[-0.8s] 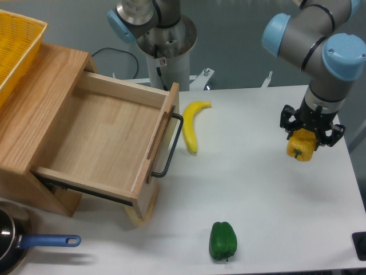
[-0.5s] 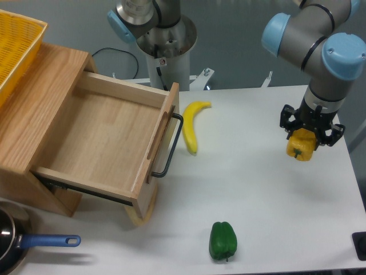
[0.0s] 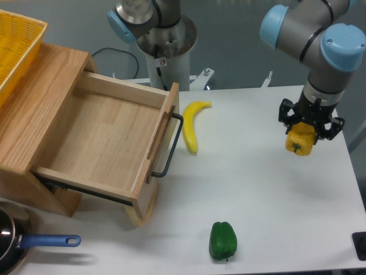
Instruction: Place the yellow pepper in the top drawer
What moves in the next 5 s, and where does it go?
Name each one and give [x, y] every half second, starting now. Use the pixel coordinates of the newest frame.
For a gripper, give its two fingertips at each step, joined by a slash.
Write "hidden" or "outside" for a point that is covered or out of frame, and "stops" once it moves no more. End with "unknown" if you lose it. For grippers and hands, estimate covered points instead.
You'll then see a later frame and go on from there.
yellow bell pepper: [301, 138] [284, 126] [262, 116] [226, 99] [189, 95] [151, 98] [124, 109] [117, 126] [116, 136] [117, 140] [117, 142]
gripper: [307, 144]/[297, 140] [290, 130]/[280, 127] [268, 123]/[257, 120] [229, 107]/[218, 104] [196, 104]/[185, 101] [153, 108]/[141, 105] [130, 118]/[119, 115] [124, 135]/[113, 133] [125, 145]/[114, 143] [127, 149]/[115, 147] [128, 150]/[111, 147]

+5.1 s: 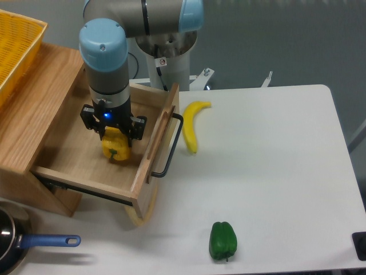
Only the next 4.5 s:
gripper: [128, 150]/[110, 147] [133, 151]/[103, 145] [133, 151]/[100, 145] [129, 140]/[93, 133] [135, 140]/[97, 133] [184, 134]/[145, 129] [237, 124]/[200, 117] [265, 127]/[230, 118] [282, 140]/[249, 125] [289, 162]/[258, 145]

